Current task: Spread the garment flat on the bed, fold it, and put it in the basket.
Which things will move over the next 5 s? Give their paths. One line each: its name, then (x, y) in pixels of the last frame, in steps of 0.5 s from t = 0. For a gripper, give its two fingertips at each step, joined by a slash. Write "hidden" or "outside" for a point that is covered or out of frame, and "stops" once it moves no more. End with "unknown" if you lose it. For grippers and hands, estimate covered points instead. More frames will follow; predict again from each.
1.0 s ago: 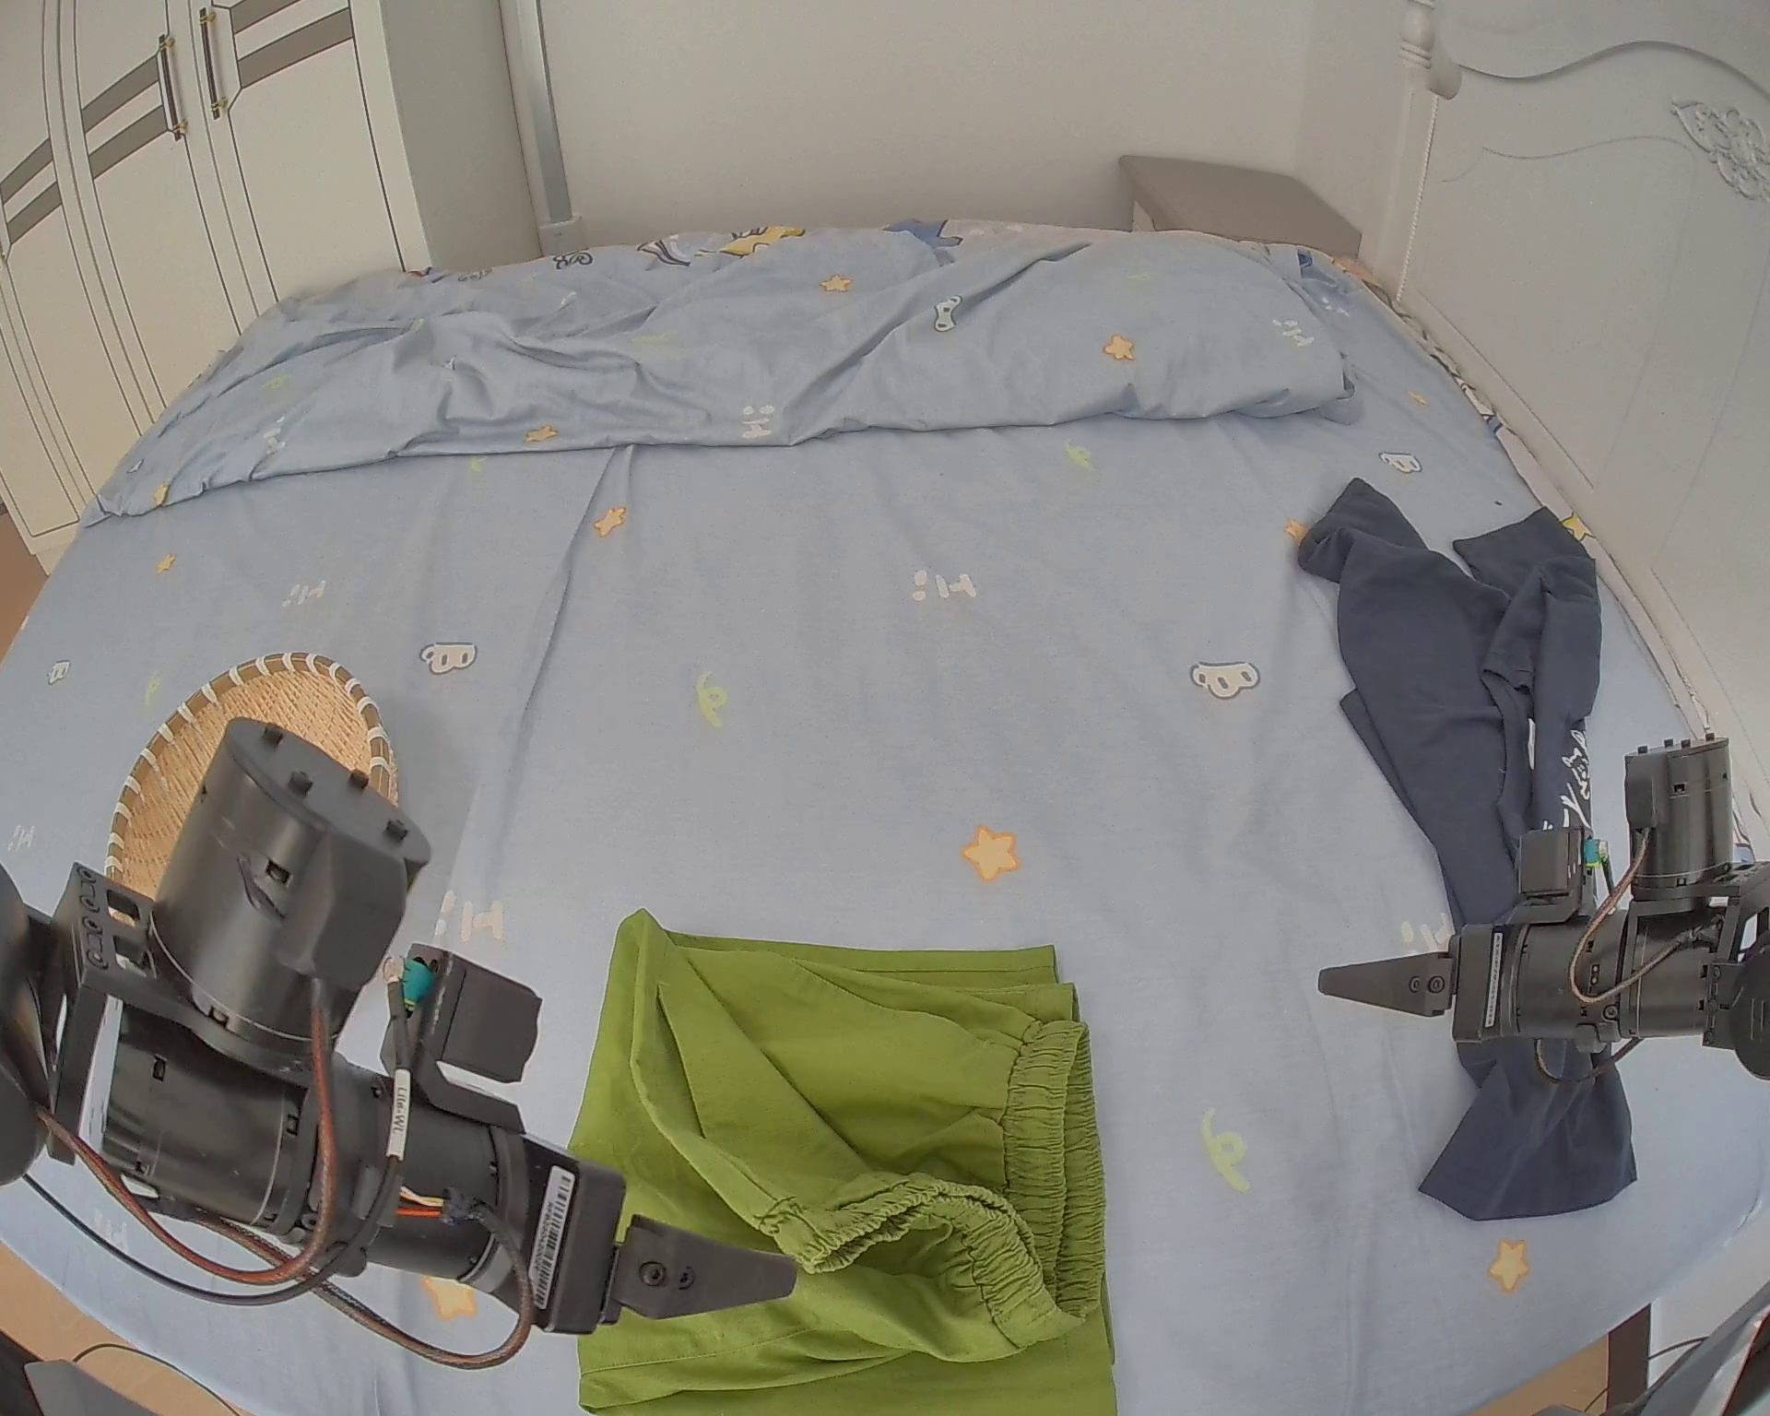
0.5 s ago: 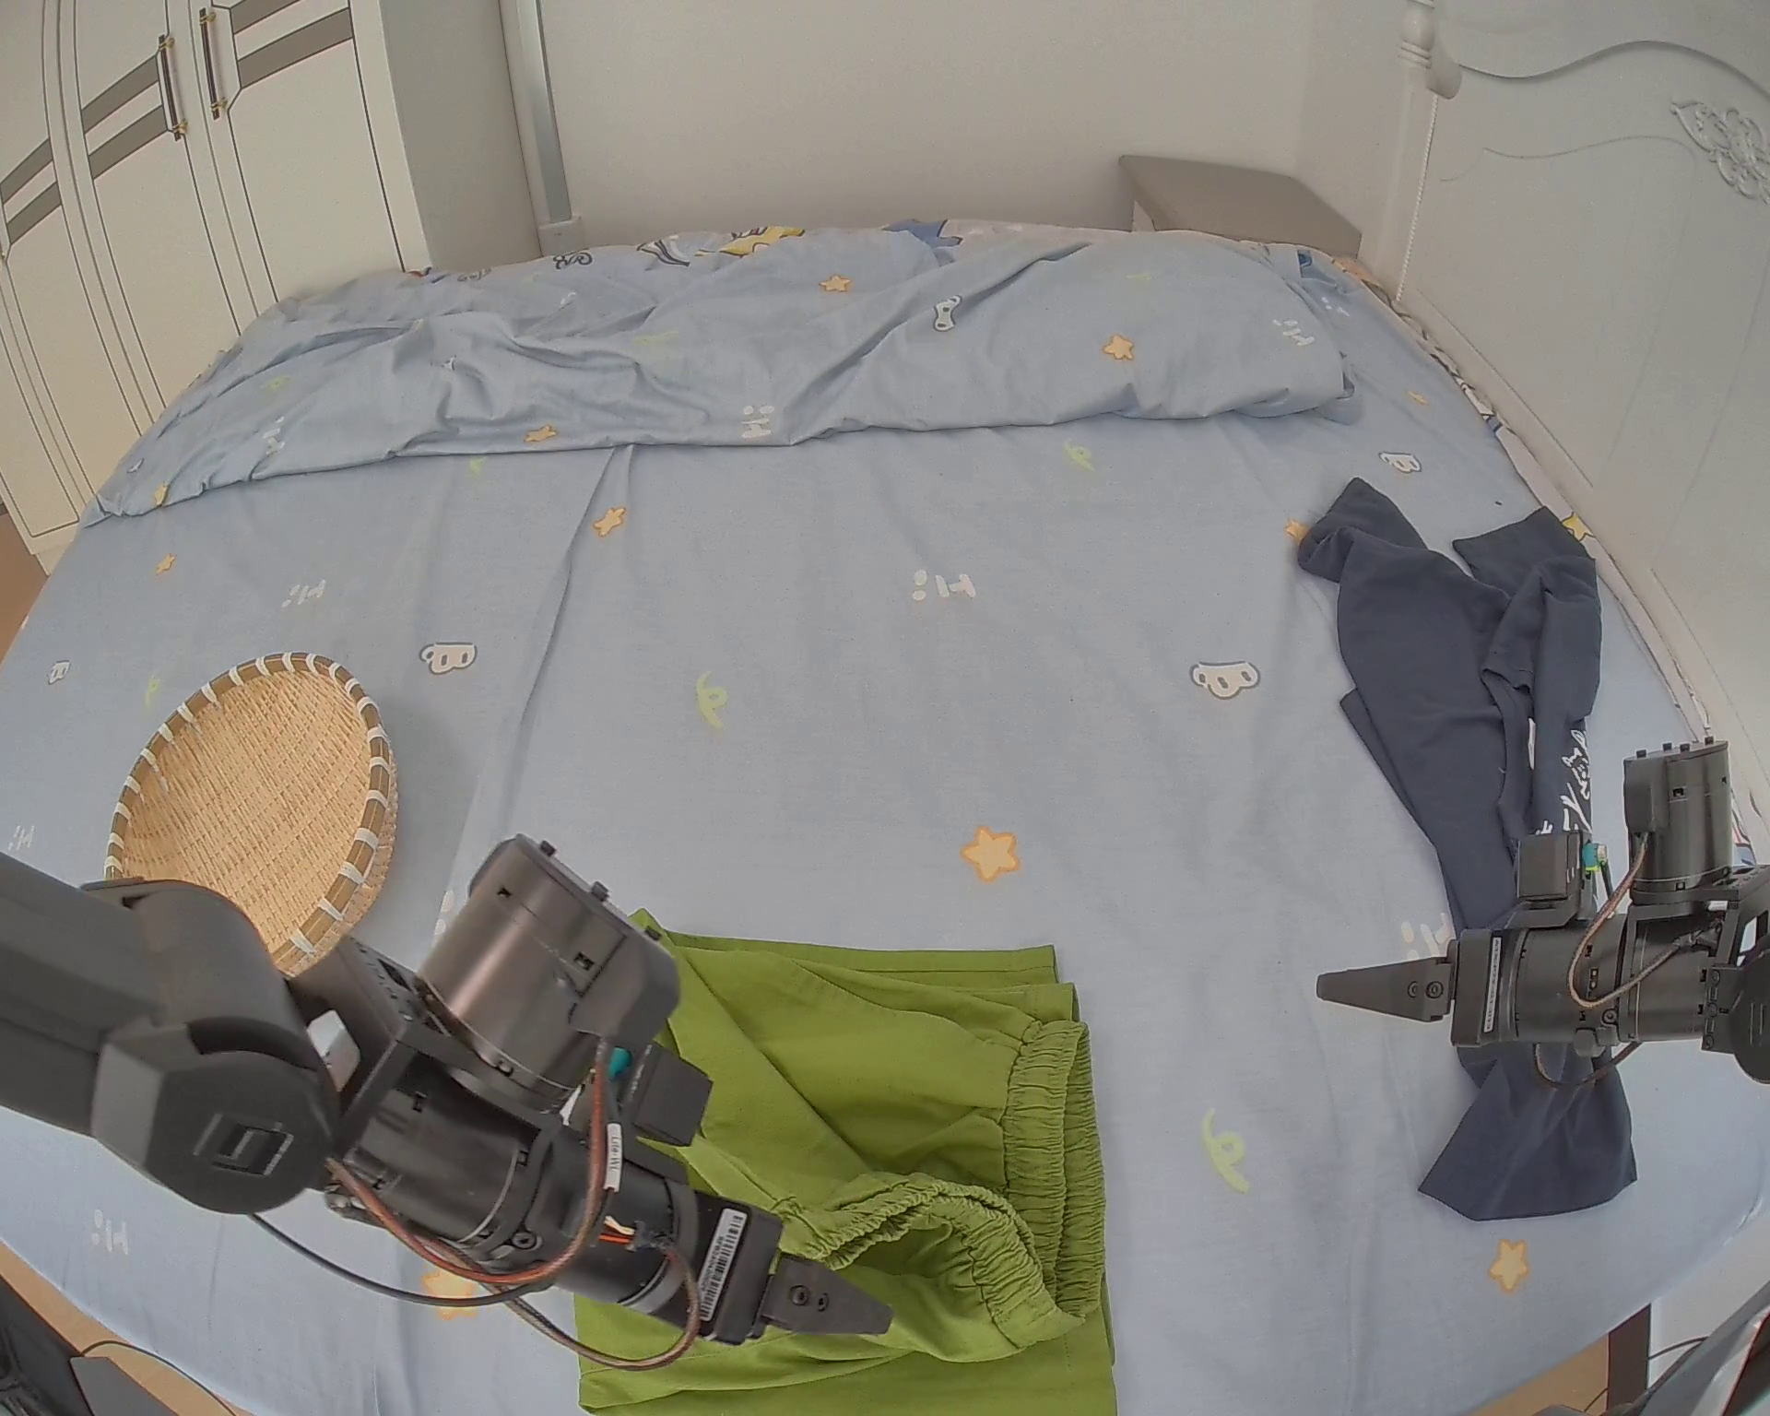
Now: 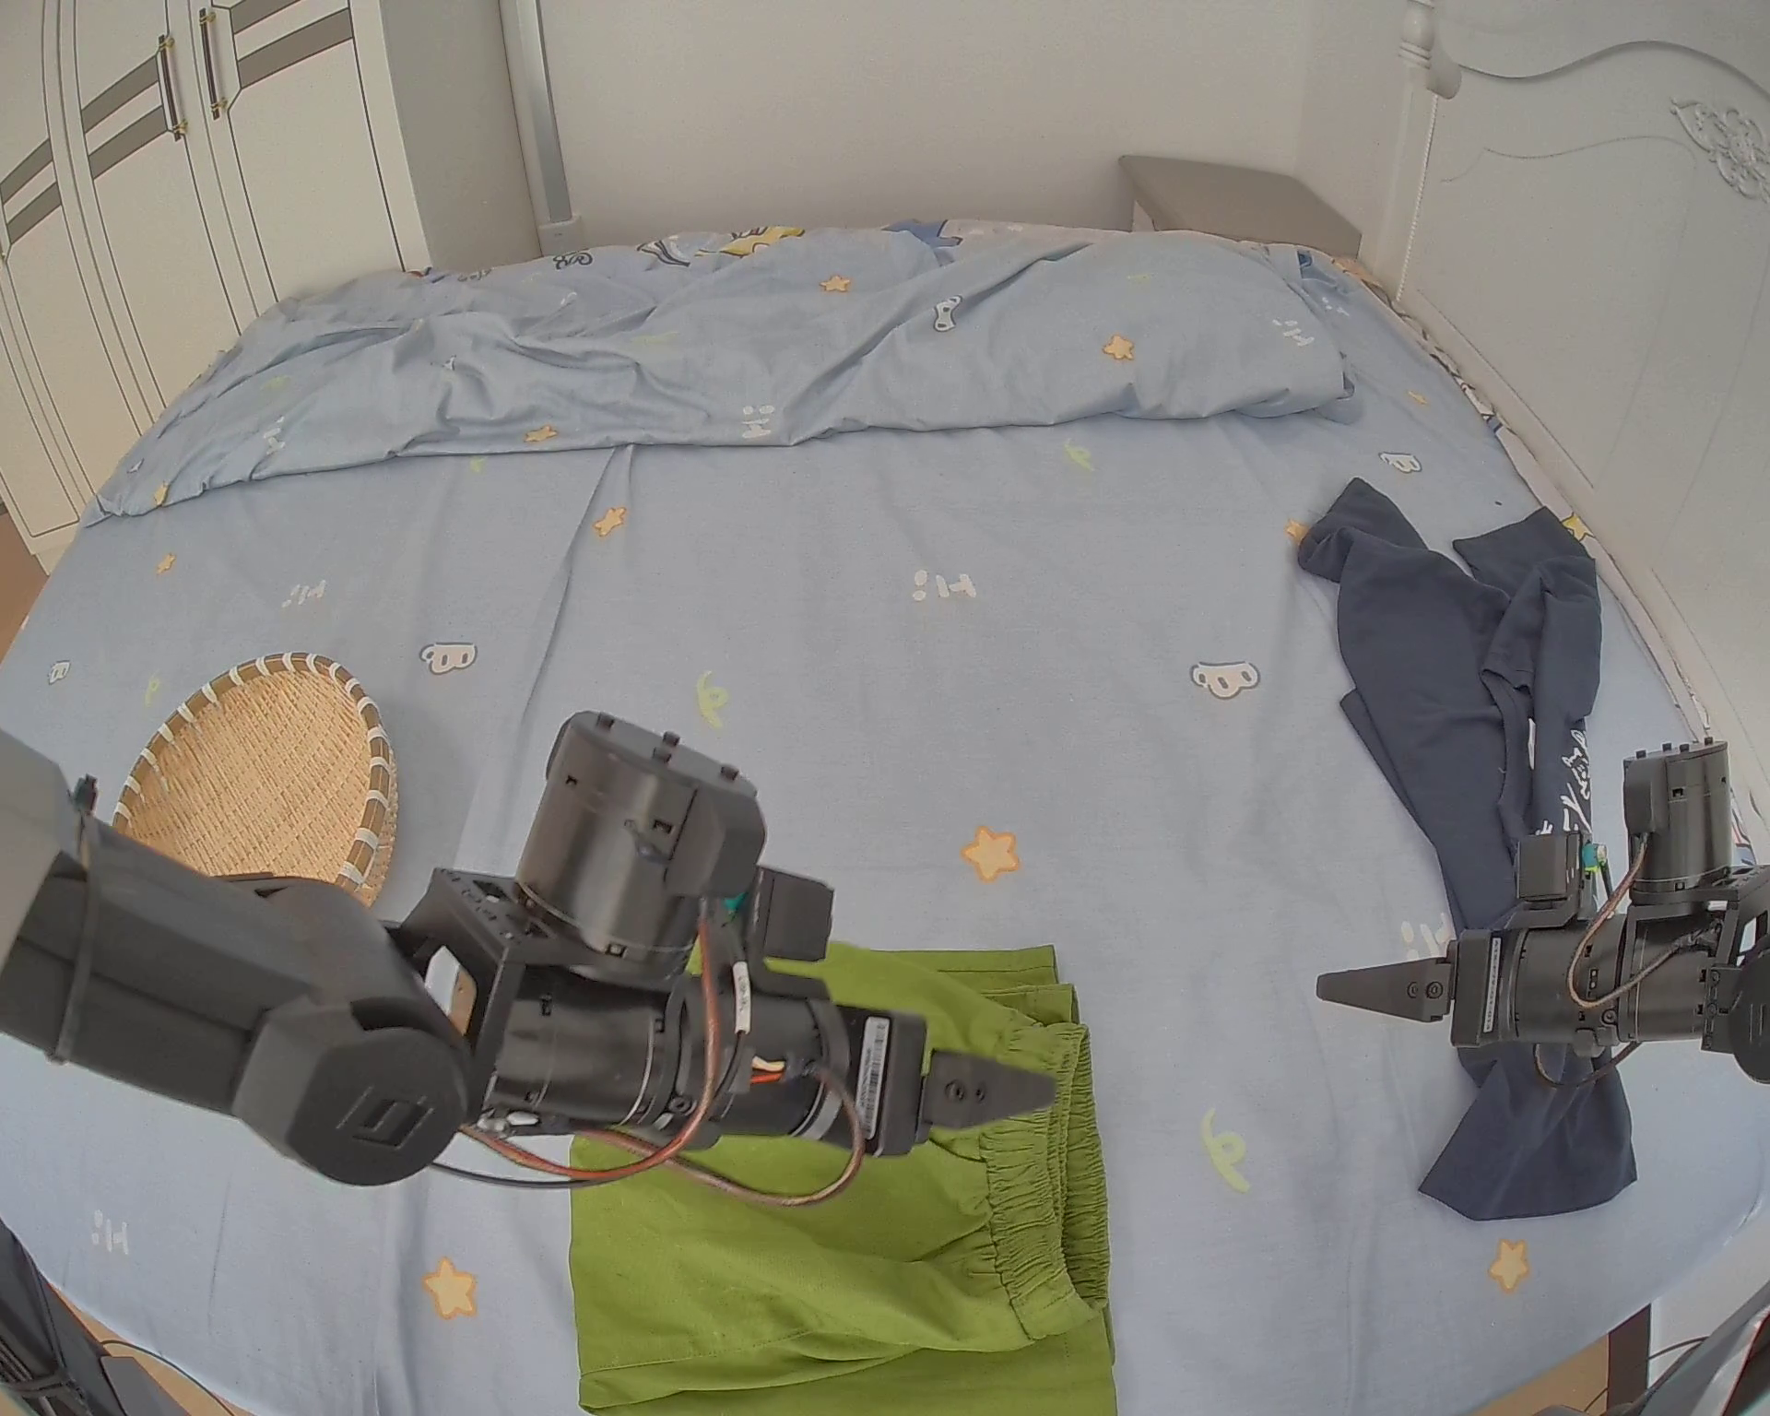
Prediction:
green shorts: (838, 1167) (838, 1167) (838, 1167) (838, 1167) (838, 1167) (838, 1167) (803, 1152) (768, 1137) (729, 1104) (686, 1041) (691, 1060)
robot's left gripper: (876, 1047)/(1038, 1074) (937, 946)/(1086, 929) (616, 1010)/(679, 961) (546, 1113)/(579, 1126) (603, 1173)/(670, 1190) (704, 1219)/(758, 1221) (732, 1154)/(737, 1152) (707, 1136)/(714, 1129) (599, 989)/(607, 978) (594, 961)/(602, 951) (623, 1005)/(633, 998)

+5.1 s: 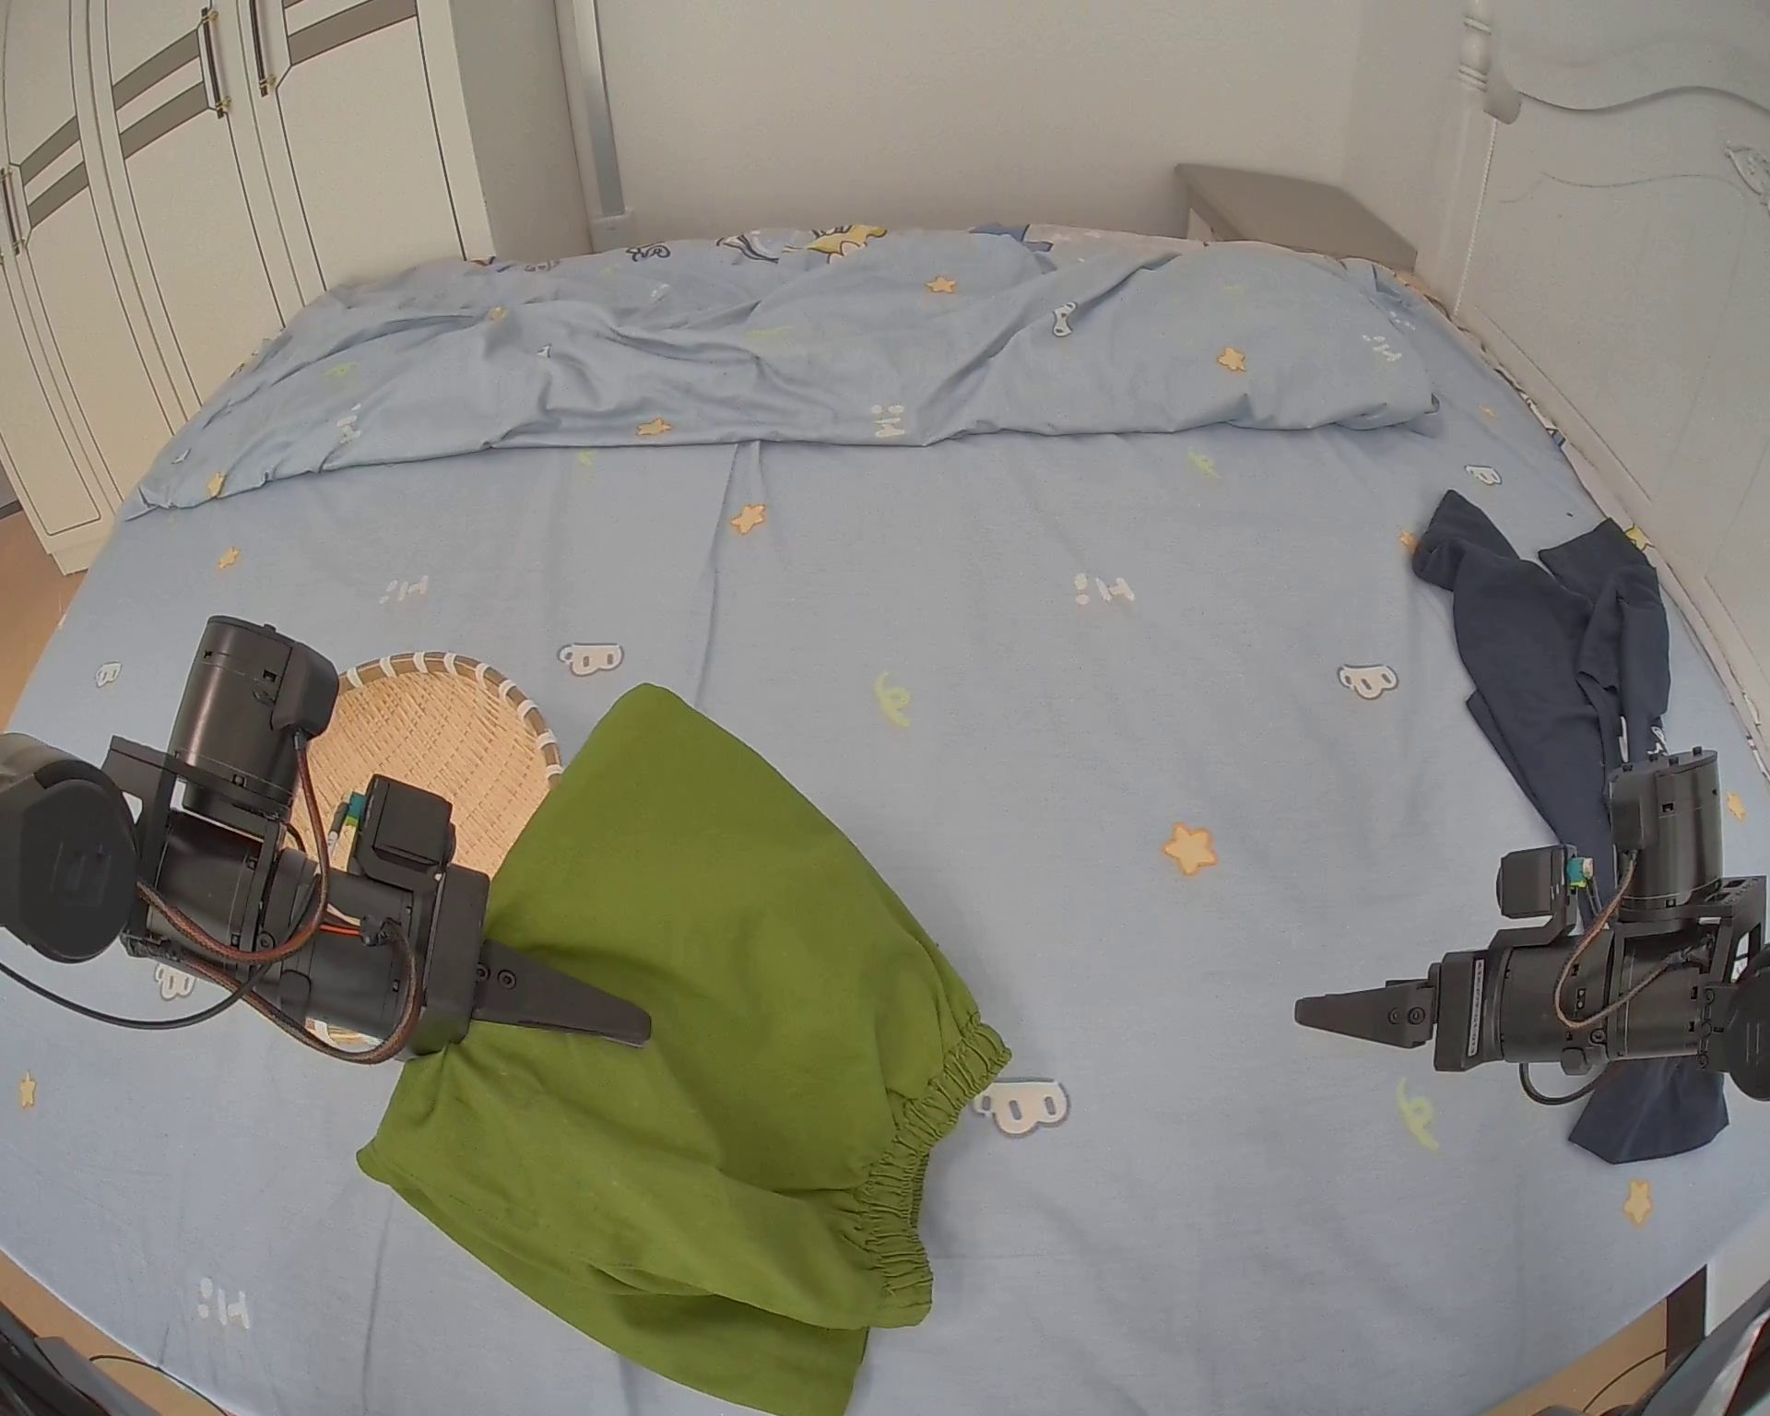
green shorts: (694, 1068) (639, 987) (556, 799) (501, 809) (445, 818) (420, 821) stops
robot's left gripper: (626, 1015)/(636, 1009) (613, 936)/(621, 934) (488, 715)/(495, 719) (351, 556)/(357, 553) (321, 833)/(326, 824) (354, 855)/(369, 838) (256, 833)/(343, 752) (129, 772)/(234, 690) (8, 1094)/(80, 1058) (57, 1234)/(128, 1224) (69, 1178)/(203, 1257)
robot's right gripper: (1292, 1016)/(1377, 997) (1292, 1013)/(1378, 995) (1291, 1006)/(1381, 985) (1293, 999)/(1383, 980) (1291, 1003)/(1381, 982) (1291, 1005)/(1381, 983) (1294, 999)/(1384, 977) (1371, 970)/(1462, 937) (1531, 1121)/(1602, 1045) (1586, 1275)/(1658, 1180) (1646, 1203)/(1721, 1143)

